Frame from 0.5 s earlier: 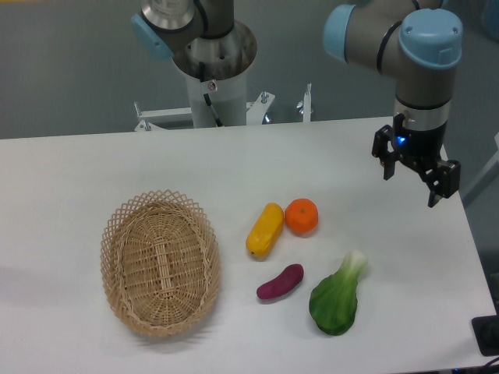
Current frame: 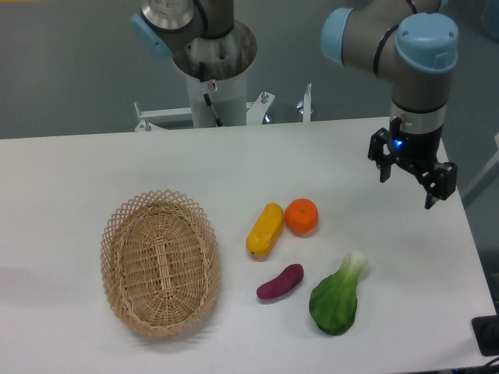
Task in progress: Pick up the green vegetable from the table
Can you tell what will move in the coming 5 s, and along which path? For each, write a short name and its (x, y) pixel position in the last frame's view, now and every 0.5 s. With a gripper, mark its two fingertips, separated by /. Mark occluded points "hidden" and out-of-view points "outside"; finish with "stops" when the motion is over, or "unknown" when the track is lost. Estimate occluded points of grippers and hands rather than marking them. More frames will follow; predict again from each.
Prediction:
green bok choy: (337, 298) (337, 298) (337, 298) (337, 298) (337, 298) (337, 298) (337, 298) (341, 299) (349, 302) (362, 301) (356, 286)
gripper: (427, 205)/(386, 181) (416, 215)/(371, 197) (409, 258)/(363, 241) (398, 276)/(359, 253) (379, 271)/(343, 247) (373, 274)/(338, 251) (369, 274)/(340, 254) (363, 269)/(349, 260) (377, 271)/(363, 262) (387, 267)/(369, 259) (377, 249)/(357, 243)

